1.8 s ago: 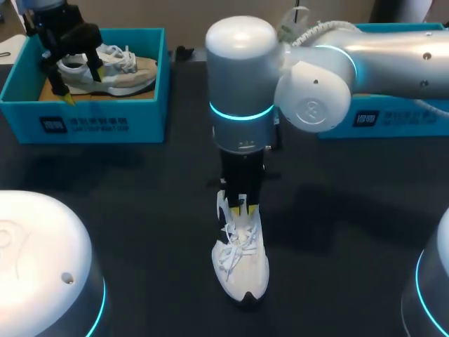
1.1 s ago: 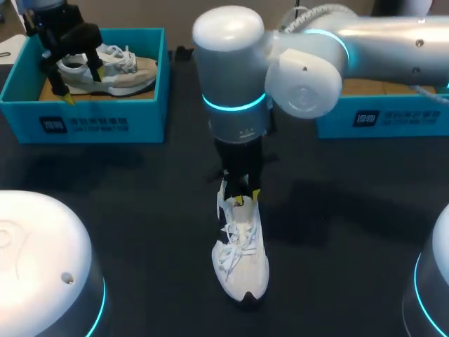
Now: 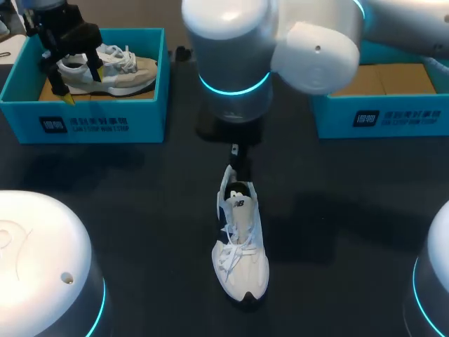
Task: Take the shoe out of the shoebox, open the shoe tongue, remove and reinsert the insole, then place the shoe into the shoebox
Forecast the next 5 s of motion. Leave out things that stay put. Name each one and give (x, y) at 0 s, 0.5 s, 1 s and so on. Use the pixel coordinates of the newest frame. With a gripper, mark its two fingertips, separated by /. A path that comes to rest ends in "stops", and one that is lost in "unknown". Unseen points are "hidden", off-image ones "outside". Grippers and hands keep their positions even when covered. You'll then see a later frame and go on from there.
white sneaker: (241, 235) (241, 235) (241, 235) (241, 235) (241, 235) (241, 233) (242, 229) (254, 211) (274, 184) (306, 140) (343, 86)
robot's right gripper: (247, 179)/(254, 143) (246, 179)/(247, 143) (240, 181)/(239, 147) (240, 182)/(238, 151) (240, 189)/(239, 160) (239, 186)/(239, 163) (237, 179)/(237, 175) (252, 156)/(252, 153) (277, 115)/(277, 111) (298, 93)/(298, 89) (335, 22)/(334, 18)

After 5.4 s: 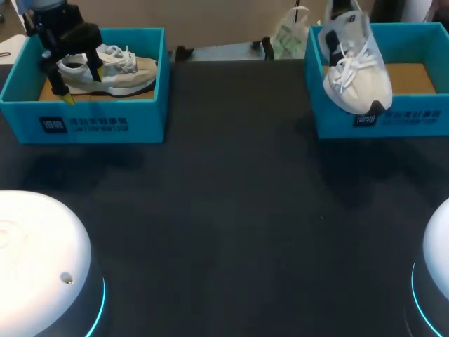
white sneaker: (355, 58) (368, 39) (385, 32) (401, 25) (385, 20) (396, 13) (393, 13) (399, 23) (398, 29) (396, 37) (395, 44)
robot's right gripper: (340, 10)/(339, 6) outside outside outside outside outside outside outside outside outside outside

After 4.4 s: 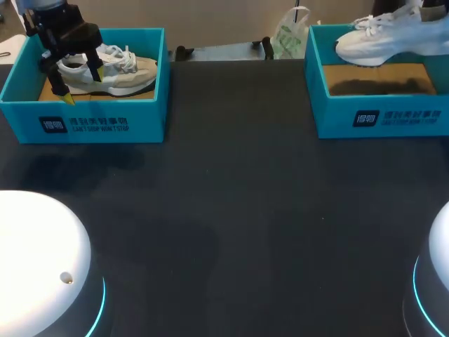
white sneaker: (396, 36) (396, 43) (395, 51) (394, 60) (395, 61) (394, 72) (392, 78) (391, 86) (390, 92) (388, 97) (385, 98)
robot's right gripper: outside outside outside outside outside outside outside outside (448, 97)/outside (442, 99)/(447, 99) (440, 101)/(444, 101)

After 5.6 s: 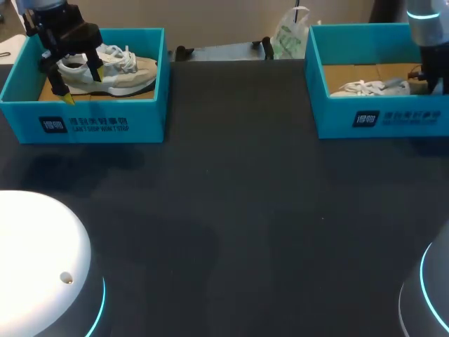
robot's left gripper: (97, 83)/(73, 104) (97, 83)/(73, 104) (97, 83)/(73, 104) (97, 83)/(73, 104) (97, 83)/(73, 104) (97, 83)/(73, 104) (97, 83)/(73, 104) (82, 72)/(54, 92) (50, 51)/(15, 66) (45, 52)/(9, 59) (52, 45)/(17, 48)
robot's right gripper: (440, 103)/(445, 103) (442, 101)/(446, 100) (442, 103)/(447, 102) (435, 99)/outside (432, 82)/outside (431, 62)/outside (421, 67)/outside (419, 75)/outside stops

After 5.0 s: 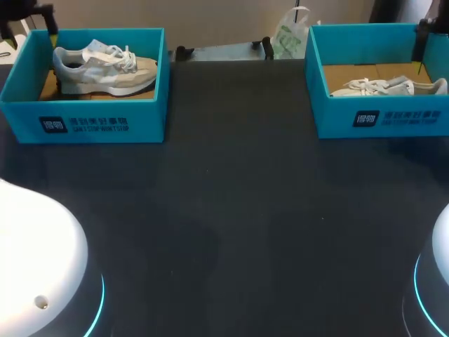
white sneaker: (105, 70) (105, 70) (105, 70) (105, 70) (105, 70) (104, 70) (103, 68) (98, 56) (94, 45) (87, 29) (86, 21)
robot's left gripper: (52, 45)/(17, 48) (59, 48)/(29, 49) (68, 53)/(38, 52) (70, 62)/(43, 61) (73, 67)/(48, 67) (72, 73)/(51, 73) (70, 76)/(55, 76) (62, 74)/(56, 74) (49, 60)/(43, 60) (38, 36)/(32, 37) (31, 18)/(24, 18)

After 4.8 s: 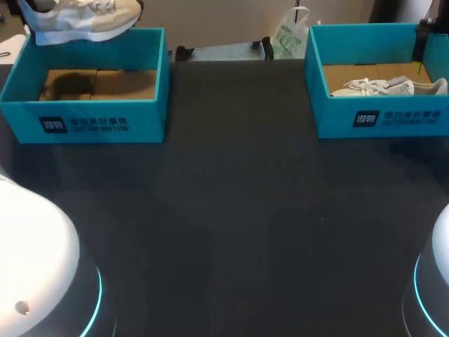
white sneaker: (81, 15) (93, 29) (106, 42) (127, 68) (154, 102) (180, 137) (205, 177) (225, 199) (244, 207) (262, 214) (268, 221)
robot's left gripper: (31, 24)/(25, 24) (36, 19)/(28, 18) (53, 48)/(45, 47) (56, 70)/(48, 69) (91, 118)/(83, 116) (121, 140)/(113, 139) (130, 162)/(122, 160) (157, 193)/(150, 192) (178, 202)/(171, 201) (196, 207)/(189, 205) (205, 212)/(198, 211)

